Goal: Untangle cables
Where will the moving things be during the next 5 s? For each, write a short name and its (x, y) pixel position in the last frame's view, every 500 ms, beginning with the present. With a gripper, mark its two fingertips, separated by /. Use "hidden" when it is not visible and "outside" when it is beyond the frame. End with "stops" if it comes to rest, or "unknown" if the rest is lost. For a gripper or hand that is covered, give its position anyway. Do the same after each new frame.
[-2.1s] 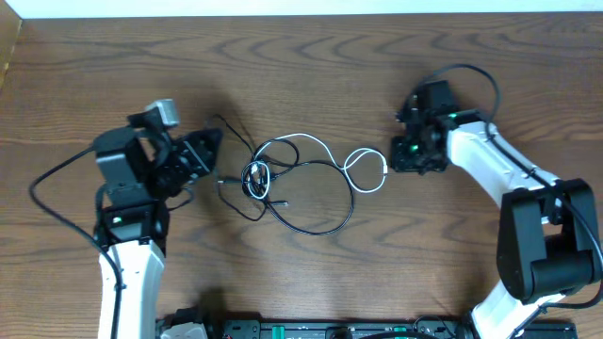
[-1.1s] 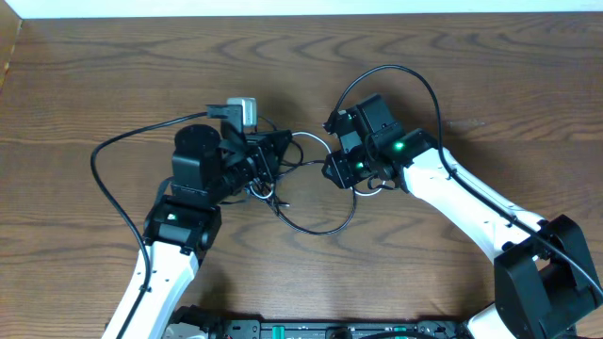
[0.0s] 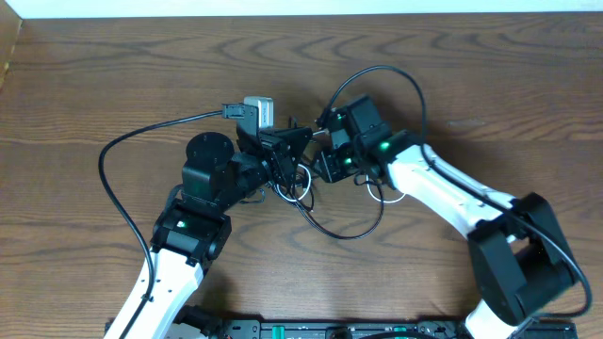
black cable: (318, 180) (318, 179) (332, 180) (354, 169) (347, 161) (397, 156) (442, 156) (423, 161) (403, 165) (396, 167) (396, 167)
white cable: (338, 169) (338, 170) (350, 171) (391, 168) (414, 168) (449, 171) (466, 176) (445, 178) (423, 179) (415, 180) (415, 180)
robot's left gripper: (308, 130)/(310, 130) (308, 130)/(310, 130) (304, 134)/(305, 134) (250, 119)/(252, 119) (191, 119)/(193, 119) (148, 124)/(149, 123) (156, 127)/(157, 126) (201, 140)/(213, 136) (274, 154)/(295, 158) (312, 161)/(333, 170) (341, 173)/(360, 185)
robot's right gripper: (311, 167)/(324, 163) (301, 175)/(308, 173) (333, 173)/(333, 173) (394, 166)/(394, 166) (422, 165)/(422, 165) (474, 168)/(474, 168) (450, 161)/(450, 161) (393, 142)/(393, 142) (402, 124)/(402, 124) (401, 131)/(401, 131) (419, 146)/(426, 146)

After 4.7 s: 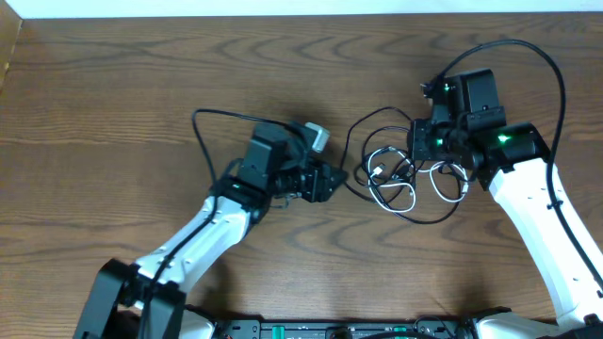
black cable: (396, 167) (396, 167) (396, 167) (396, 167) (396, 166) (394, 163) (393, 163) (383, 154) (372, 150) (363, 154) (354, 158)
white cable: (415, 180) (415, 180) (415, 180) (415, 180) (415, 179) (415, 174) (413, 173) (401, 164) (392, 158) (389, 160) (386, 161)
robot's left gripper: (327, 164)/(348, 175) (349, 181)/(366, 196) (359, 177)/(371, 206) (364, 172)/(374, 199) (363, 179)/(370, 194) (363, 179)/(365, 181) (353, 168)/(365, 188) (350, 167)/(351, 168) (341, 141)/(342, 142) (328, 130)/(329, 131) (312, 138)/(313, 139)
robot's right gripper: (410, 138)/(413, 138) (422, 150)/(428, 151) (426, 166)/(433, 167) (424, 169)/(431, 169) (420, 170)/(427, 171) (419, 171)/(425, 172) (418, 171)/(425, 172) (418, 171)/(426, 172) (416, 167)/(426, 168) (389, 160)/(407, 161) (346, 175)/(364, 174)

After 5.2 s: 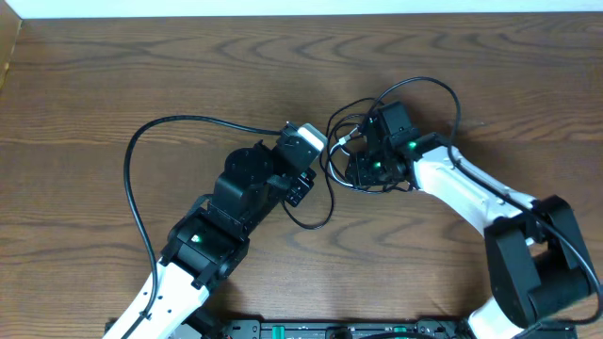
black cable: (351, 160) (351, 160) (351, 160) (351, 160) (351, 160) (351, 160) (351, 160) (351, 160) (351, 159) (351, 158) (334, 161)
white cable: (385, 162) (385, 162) (385, 162) (386, 162) (387, 162) (387, 162) (387, 162) (387, 162) (388, 160) (388, 157) (372, 164)
robot's left gripper: (311, 140)/(313, 141) (308, 148)/(310, 150) (303, 151)/(313, 159) (303, 163)/(315, 172) (326, 173)/(335, 182) (339, 164)/(356, 180) (360, 177)/(375, 194) (363, 177)/(378, 193) (371, 184)/(372, 186) (366, 144)/(367, 145) (336, 129)/(337, 130)
robot's right gripper: (347, 175)/(365, 173) (352, 170)/(372, 168) (355, 170)/(363, 169) (359, 154)/(359, 154) (381, 98)/(381, 98) (409, 102)/(422, 102) (417, 108)/(431, 108) (420, 116)/(432, 115) (421, 118)/(433, 117) (431, 117)/(443, 116) (401, 142)/(413, 142)

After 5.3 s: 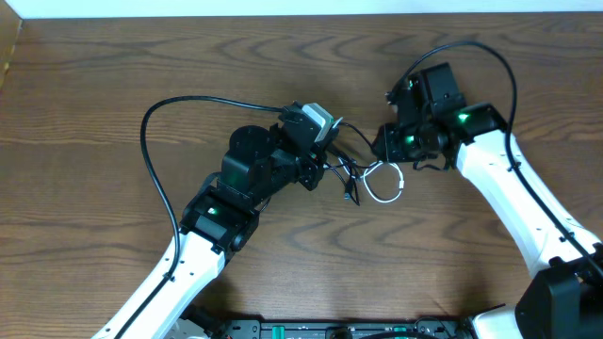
black cable: (320, 164) (317, 164) (306, 166) (304, 170) (302, 173) (301, 175) (299, 176) (296, 179) (294, 181) (294, 181) (330, 173)
white cable: (359, 169) (356, 170) (343, 174) (341, 180) (337, 188) (334, 192) (332, 191) (327, 185) (327, 183) (328, 182) (326, 155)
robot's left gripper: (335, 128)/(336, 129) (335, 128)/(336, 129) (329, 127)/(330, 129) (324, 128)/(326, 129) (316, 121)/(318, 122) (314, 119)/(316, 121) (307, 117)/(309, 119) (294, 113)/(296, 114) (297, 109)/(299, 110) (299, 108)/(301, 109) (287, 102)/(289, 103)
robot's right gripper: (371, 150)/(386, 150) (348, 164)/(373, 157) (329, 164)/(354, 155) (320, 179)/(343, 169) (341, 192)/(347, 190) (331, 198)/(363, 193) (329, 190)/(362, 176) (335, 190)/(368, 166) (313, 198)/(341, 170) (307, 193)/(323, 179) (363, 172)/(363, 172)

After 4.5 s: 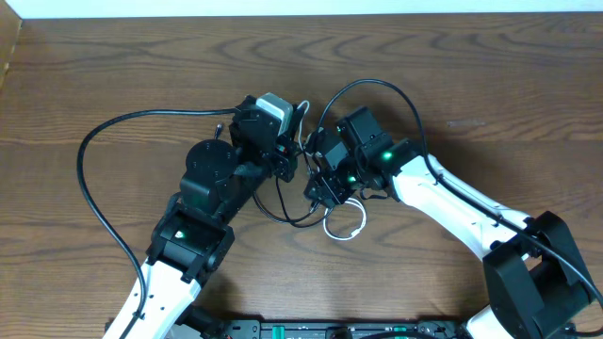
black cable: (294, 181) (330, 173) (363, 163) (380, 151) (417, 152) (426, 155) (434, 158) (405, 154) (390, 153) stops
white cable: (328, 182) (326, 155) (320, 128) (300, 121) (292, 121) (297, 123) (302, 125) (298, 133) (297, 135) (306, 137) (314, 139)
robot's left gripper: (299, 108)/(301, 109) (287, 102)/(289, 103) (209, 85)/(211, 86) (155, 95)/(157, 95) (132, 103)/(134, 102) (129, 108)/(131, 107) (111, 114)/(113, 114) (144, 111)/(146, 111) (166, 111)/(168, 112) (195, 115)/(197, 115) (229, 122)/(231, 122)
robot's right gripper: (307, 193)/(323, 179) (363, 172)/(363, 172) (435, 156)/(435, 156) (483, 153)/(483, 153) (530, 168)/(530, 168) (543, 178)/(543, 178) (557, 187)/(557, 187) (501, 164)/(501, 164) (430, 154)/(473, 161) (434, 123)/(478, 129) (382, 116)/(421, 102)

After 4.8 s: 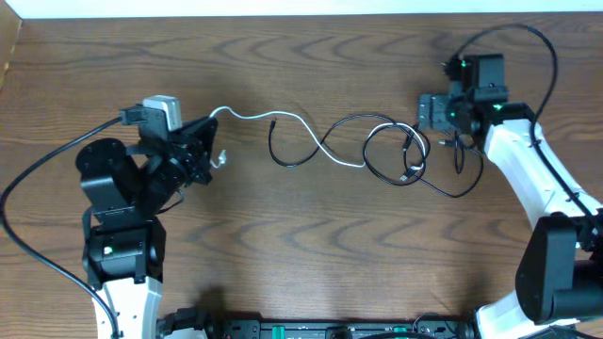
black cable: (388, 155) (388, 155) (388, 154) (388, 153) (388, 153) (388, 153) (388, 153) (387, 154) (385, 160) (383, 167) (399, 155)
white cable: (313, 138) (317, 139) (320, 140) (324, 140) (324, 141) (324, 142) (324, 142) (328, 147) (347, 145) (372, 111) (437, 84)
robot's left gripper: (213, 119)/(214, 120) (245, 118)/(247, 119) (239, 119)/(241, 120) (242, 133)/(244, 133) (244, 139)/(245, 139) (242, 136)/(244, 137) (241, 135)/(242, 136) (240, 142)/(246, 144) (243, 146)/(252, 150) (246, 149)/(254, 153) (250, 161)/(257, 164)
robot's right gripper: (417, 108)/(462, 105) (345, 133)/(376, 110) (319, 151)/(347, 123) (314, 164)/(338, 141) (327, 152)/(327, 152) (326, 165)/(347, 148) (328, 161)/(343, 149) (333, 158)/(333, 158) (356, 124)/(356, 124) (392, 65)/(392, 65) outside

